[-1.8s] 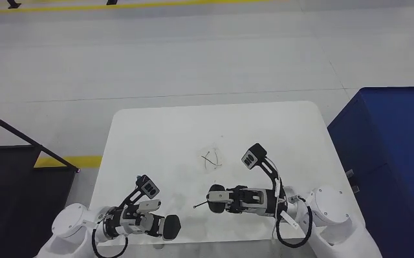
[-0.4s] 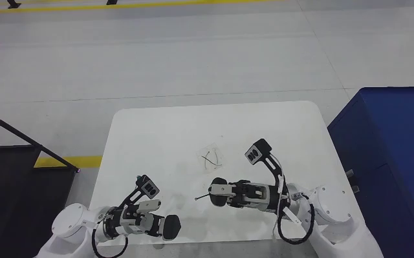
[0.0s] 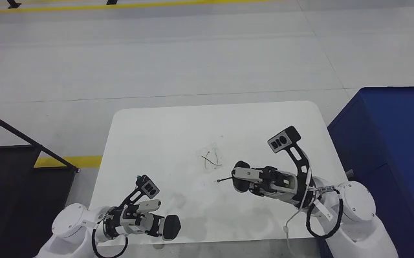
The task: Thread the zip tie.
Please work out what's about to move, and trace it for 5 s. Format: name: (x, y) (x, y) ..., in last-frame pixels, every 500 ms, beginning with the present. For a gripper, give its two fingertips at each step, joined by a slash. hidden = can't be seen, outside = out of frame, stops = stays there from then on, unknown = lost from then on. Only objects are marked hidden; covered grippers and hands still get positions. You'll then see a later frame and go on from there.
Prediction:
black zip tie: (233, 177) (246, 162) (287, 132) (305, 120) (309, 118) stops
robot's left gripper: (181, 228)/(158, 202) (180, 223)/(156, 196) (200, 184)/(185, 157) (196, 162)/(217, 139) (197, 152)/(225, 131) (202, 137)/(240, 140) (207, 146)/(242, 150) (211, 152)/(221, 153) (210, 153)/(219, 155) (204, 153)/(212, 155) (204, 155)/(209, 156)
robot's right gripper: (232, 172)/(232, 172) (245, 157)/(244, 158) (285, 127)/(285, 127) (308, 114)/(307, 114) stops

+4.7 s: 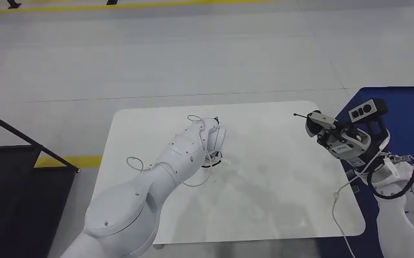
black zip tie: (309, 118) (309, 118) (309, 118) (309, 118) (309, 118) (309, 118) (309, 118) (309, 118) (315, 117) (335, 117) (327, 121)
black zip tie: (206, 160) hidden hidden hidden hidden hidden hidden hidden hidden hidden (260, 108)
robot's left gripper: (203, 153)/(211, 155) (209, 155)/(209, 156) (210, 147)/(211, 147) (204, 151)/(205, 151) (201, 151)/(203, 152) (201, 154)/(201, 154) (208, 147)/(208, 147) (218, 136)/(218, 137) (226, 123)/(227, 123) (239, 114)/(239, 114) (267, 106)/(268, 106)
robot's right gripper: (308, 114)/(308, 114) (308, 114)/(308, 114) (308, 114)/(308, 114) (308, 114)/(308, 114) (308, 114)/(308, 114) (308, 114)/(308, 114) (308, 114)/(308, 114) (308, 114)/(308, 114) (320, 110)/(319, 110) (337, 114)/(336, 114) (327, 119)/(326, 119)

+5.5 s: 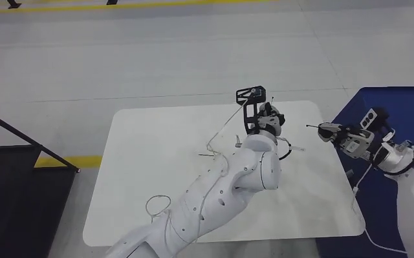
black zip tie: (320, 127) (315, 130) (310, 132) (307, 134) (307, 134) (307, 134) (307, 134) (307, 134) (308, 133) stops
black zip tie: (270, 108) (276, 111) (283, 114) (289, 116) (292, 115) (289, 115) (288, 117) (289, 119) (291, 121) (297, 120) (301, 120)
robot's left gripper: (273, 107)/(274, 107) (284, 107)/(285, 107) (288, 113)/(288, 113) (291, 113)/(292, 113) (294, 111)/(294, 111) (291, 111)/(291, 111) (289, 113)/(289, 113) (293, 117)/(294, 117) (293, 118)/(293, 118) (268, 115)/(307, 115) (254, 113)/(308, 119)
robot's right gripper: (318, 124)/(318, 125) (303, 132)/(303, 132) (304, 131)/(304, 131) (304, 131)/(304, 131) (304, 131)/(304, 131) (304, 131)/(304, 131) (304, 131)/(304, 131) (304, 131)/(304, 131) (306, 129)/(306, 130) (308, 133)/(308, 133) (309, 132)/(309, 132)

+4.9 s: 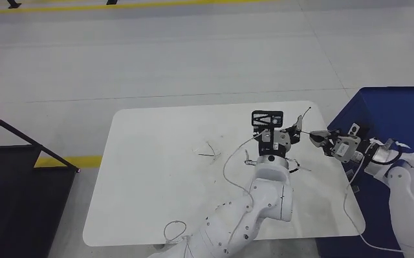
black zip tie: (312, 134) (310, 136) (310, 135) (310, 135) (310, 135) (310, 135) (311, 134) (312, 132) (312, 132) (312, 132) (317, 126)
robot's left gripper: (255, 115)/(306, 117) (260, 113)/(314, 125) (278, 123)/(308, 139) (294, 130)/(309, 140) (294, 129)/(303, 134) (299, 132)/(300, 132) (301, 134)/(301, 134) (299, 132)/(306, 137) (294, 129)/(301, 134) (299, 130)/(299, 130) (301, 135)/(301, 135)
robot's right gripper: (310, 132)/(310, 132) (306, 135)/(306, 135) (308, 133)/(307, 133) (308, 133)/(307, 133) (308, 133)/(307, 133) (308, 133)/(307, 133) (307, 133)/(307, 133) (309, 130)/(309, 130) (308, 130)/(308, 130) (308, 130)/(308, 130) (313, 124)/(313, 124)

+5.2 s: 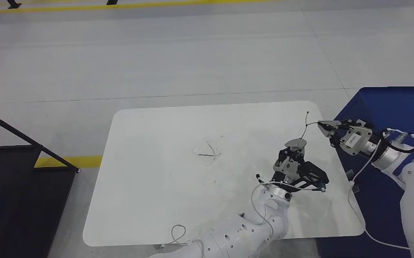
black zip tie: (320, 123) (329, 117) (329, 117) (329, 117) (307, 126) (274, 137) (258, 135) (243, 136) (231, 141) (218, 146) (211, 150)
black zip tie: (306, 127) (309, 131) (310, 128) (311, 125) (289, 134) (257, 148) (240, 147) (228, 147) (223, 149) (218, 152) (215, 154)
robot's left gripper: (303, 138)/(303, 138) (305, 140)/(305, 140) (301, 136)/(310, 144) (249, 114)/(293, 132) (204, 117)/(244, 148) (172, 116)/(214, 145) stops
robot's right gripper: (317, 120)/(317, 121) (327, 115)/(327, 115) (327, 115)/(327, 115) (330, 112)/(330, 113) (306, 129)/(306, 129) (273, 135)/(273, 136) (233, 170)/(233, 171) (253, 117)/(253, 117) (212, 136)/(212, 137) (207, 136)/(207, 140) (213, 88)/(208, 126)

